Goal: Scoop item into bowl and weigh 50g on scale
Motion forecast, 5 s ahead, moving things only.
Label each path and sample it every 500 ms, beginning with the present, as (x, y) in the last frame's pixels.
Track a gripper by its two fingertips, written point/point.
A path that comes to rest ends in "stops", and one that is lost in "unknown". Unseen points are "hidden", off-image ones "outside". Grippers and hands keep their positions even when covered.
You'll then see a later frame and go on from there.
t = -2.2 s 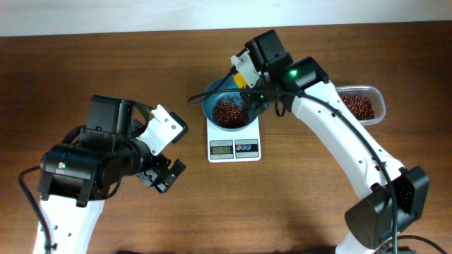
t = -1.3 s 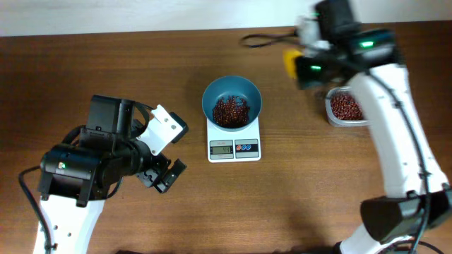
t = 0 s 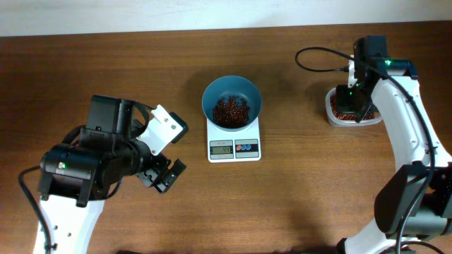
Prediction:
yellow plastic scoop: (349, 107) (346, 109) (344, 110) (351, 107) (359, 104) (362, 99) (325, 88) (276, 80) (257, 83) (250, 87) (248, 89)
robot's right gripper: (350, 109)/(351, 109) (343, 110)/(343, 110) (345, 111)/(345, 111) (354, 112)/(354, 112) (368, 109)/(368, 109) (373, 111)/(374, 111) (333, 101)/(333, 101) (286, 85)/(286, 85) (268, 90)/(268, 90) (259, 96)/(259, 96) (257, 94)/(257, 94)

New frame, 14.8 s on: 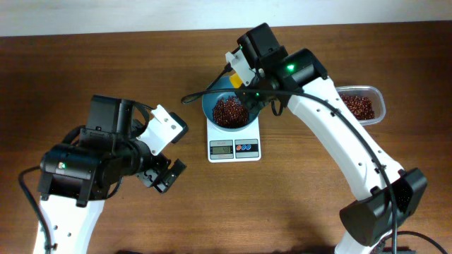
yellow plastic scoop: (242, 84) hidden hidden hidden (346, 106) (344, 106) (340, 105) (344, 102) (351, 100) (354, 94) (311, 77)
robot's right gripper: (251, 94)/(252, 93) (252, 92)/(252, 92) (288, 72)/(288, 72) (346, 94)/(346, 94) (348, 103)/(348, 103) (343, 106)/(344, 106) (337, 106)/(337, 106) (345, 106)/(345, 106) (354, 104)/(354, 104) (361, 101)/(361, 101) (308, 80)/(308, 80)

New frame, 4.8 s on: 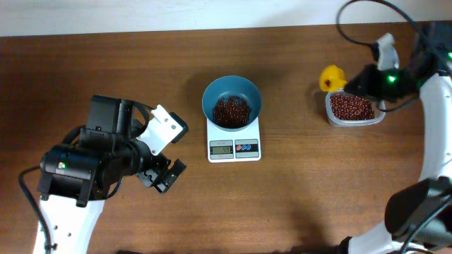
yellow plastic scoop: (339, 80) (269, 73) (252, 82) (251, 83) (251, 84) (250, 83) (249, 83) (248, 82) stops
robot's right gripper: (342, 87)/(342, 87) (278, 80)/(278, 80) (260, 89)/(260, 89) (259, 92)/(259, 92) (260, 88)/(260, 88) (258, 89)/(258, 88) stops

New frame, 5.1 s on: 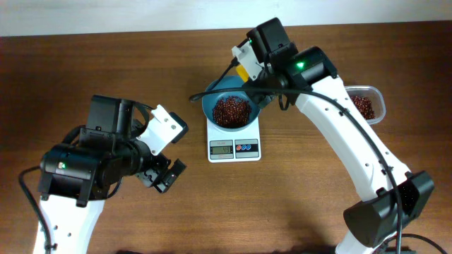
yellow plastic scoop: (247, 78) (295, 50) (347, 25) (442, 76) (450, 152) (392, 151) (347, 155) (338, 161) (339, 168) stops
robot's right gripper: (258, 85)/(258, 85) (314, 42)/(314, 42) (350, 42)/(350, 42) (442, 97)/(442, 97) outside (386, 156)/(386, 156) (342, 167)/(342, 167) (334, 173)/(334, 174) (326, 167)/(346, 186) (348, 155)/(372, 178) (373, 131)/(404, 154)

